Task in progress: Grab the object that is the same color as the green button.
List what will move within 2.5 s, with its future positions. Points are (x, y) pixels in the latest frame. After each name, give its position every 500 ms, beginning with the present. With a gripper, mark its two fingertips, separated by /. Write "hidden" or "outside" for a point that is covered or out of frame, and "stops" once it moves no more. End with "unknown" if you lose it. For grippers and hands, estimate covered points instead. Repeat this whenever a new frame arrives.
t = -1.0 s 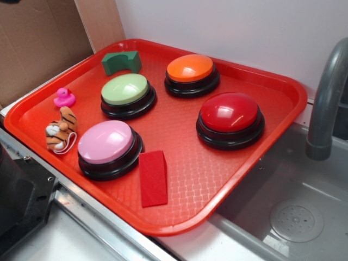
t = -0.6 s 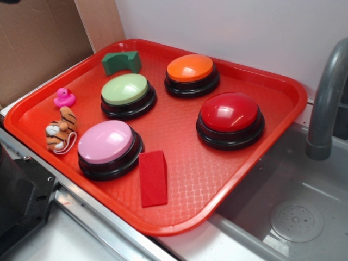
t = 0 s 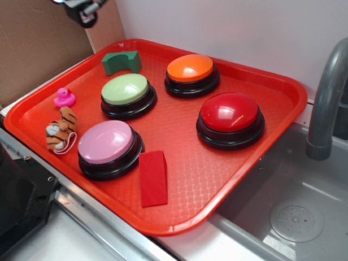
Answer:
robot's right gripper: outside/(90, 17) (92, 21)/(101, 41) (107, 34)/(108, 54) (128, 57)/(127, 74) (130, 62)/(130, 75) (119, 64)/(123, 73)

